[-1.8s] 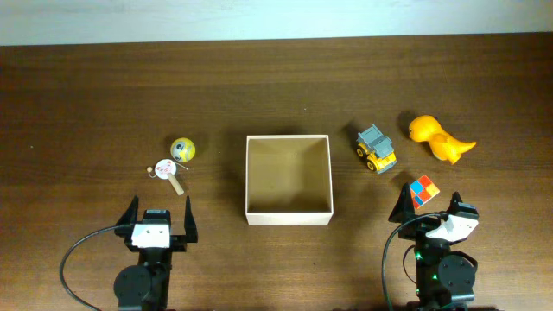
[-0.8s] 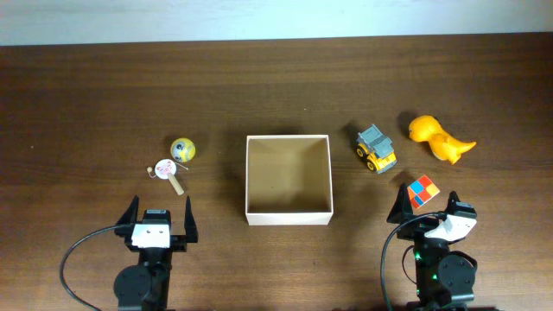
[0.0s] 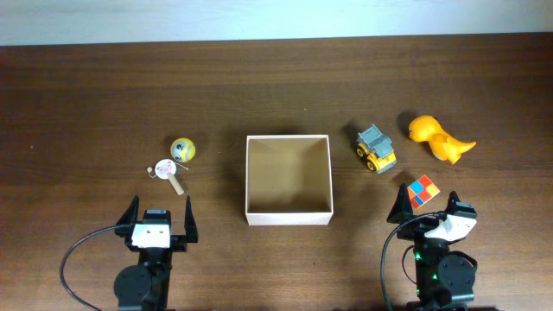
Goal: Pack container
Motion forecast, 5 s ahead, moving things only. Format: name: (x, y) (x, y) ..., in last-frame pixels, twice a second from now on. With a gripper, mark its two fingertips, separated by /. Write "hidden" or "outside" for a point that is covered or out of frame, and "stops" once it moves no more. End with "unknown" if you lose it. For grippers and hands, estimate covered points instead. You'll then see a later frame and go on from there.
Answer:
robot's right gripper: (404, 185)/(447, 192) (389, 189)/(430, 189) (387, 191)/(429, 190) (399, 149)/(449, 149) (385, 98)/(434, 90) (372, 114)/(412, 103) (354, 138)/(389, 129) (353, 154)/(386, 146) (352, 169)/(381, 158) (357, 160)/(384, 151) (362, 159)/(381, 154)

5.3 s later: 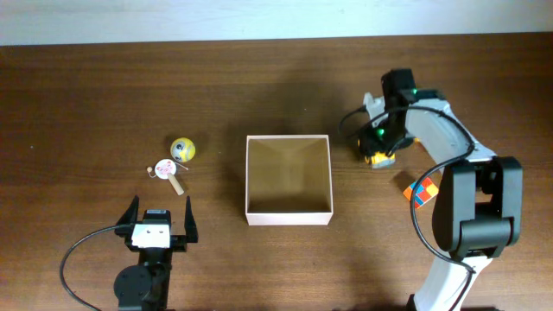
yellow and grey toy truck: (378, 146) (353, 98) (301, 120) (267, 157) (271, 161) (269, 161) (264, 167) (259, 173) (259, 175) (257, 175) hidden
robot's right gripper: (363, 148)/(382, 143) (339, 98)/(355, 95) (267, 132)/(278, 123) (252, 160)/(273, 151) (259, 158)/(280, 156) (256, 158)/(277, 157) (248, 167)/(271, 164) (243, 161)/(271, 156) (254, 161)/(273, 157) (279, 185)/(280, 185) (261, 192)/(262, 191)

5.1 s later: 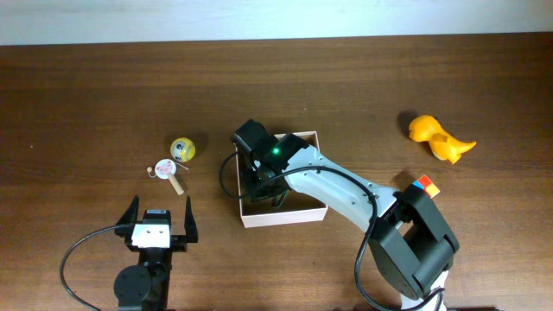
multicoloured puzzle cube: (421, 191) (421, 191) (421, 191) (421, 191) (421, 191) (421, 191) (421, 191) (421, 191) (421, 191) (416, 191) (406, 190)
robot's right gripper: (259, 190)/(260, 189) (255, 185)/(255, 185) (271, 187)/(271, 187) (271, 168)/(271, 168) (263, 169)/(263, 169) (286, 158)/(286, 158) (280, 115)/(314, 106) (382, 120)/(429, 126) (388, 143)/(430, 153) (402, 172)/(441, 189) (391, 174)/(426, 193)

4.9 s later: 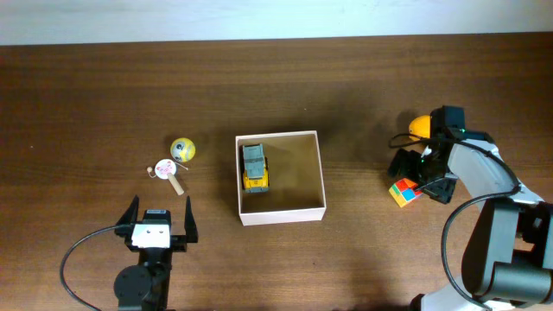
multicoloured puzzle cube: (406, 190) (404, 190) (399, 189) (394, 189) (391, 188) (390, 188) (388, 185) (386, 182) (386, 131) (318, 126) (293, 141)
robot's right gripper: (392, 176)/(427, 194) (388, 176)/(415, 193) (383, 178)/(407, 194) (379, 182)/(401, 191) (382, 178)/(402, 184) (380, 182)/(404, 191) (371, 184)/(393, 193) (376, 183)/(392, 189) (376, 136)/(393, 137) (314, 130)/(330, 126) (274, 150)/(289, 143)

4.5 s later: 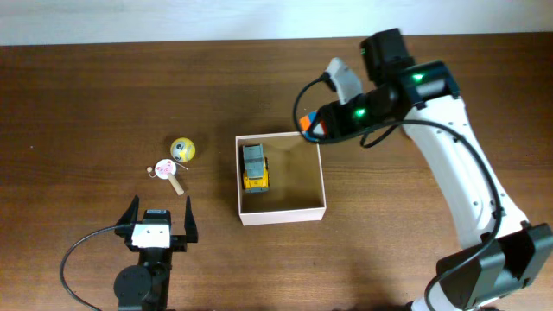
multicoloured puzzle cube: (314, 126) (292, 142) (277, 154) (291, 155) (298, 164) (299, 166) (299, 166) stops
robot's right gripper: (309, 132)/(325, 128) (271, 152)/(286, 145) (271, 159)/(287, 153) (280, 158)/(298, 153) (288, 168)/(305, 163) (285, 164)/(298, 160) (282, 174)/(291, 170) (273, 178)/(281, 173) (272, 177)/(279, 171) (275, 167)/(281, 161) (281, 171)/(288, 165)

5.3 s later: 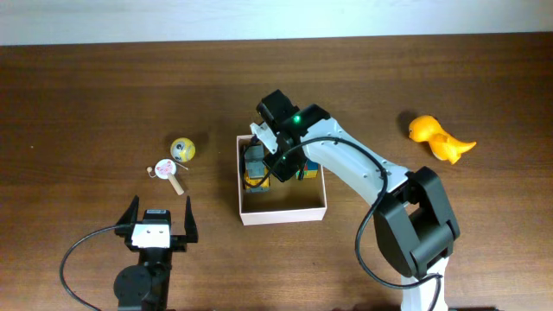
robot's right gripper: (278, 172)/(284, 166) (290, 191)/(294, 188) (300, 186)/(303, 183) (300, 169)/(304, 166) (304, 169)/(305, 169) (290, 187)/(292, 184) (302, 189)/(304, 187) (301, 176)/(304, 174) (295, 183)/(297, 181) (276, 177)/(278, 174) (281, 169)/(284, 166)

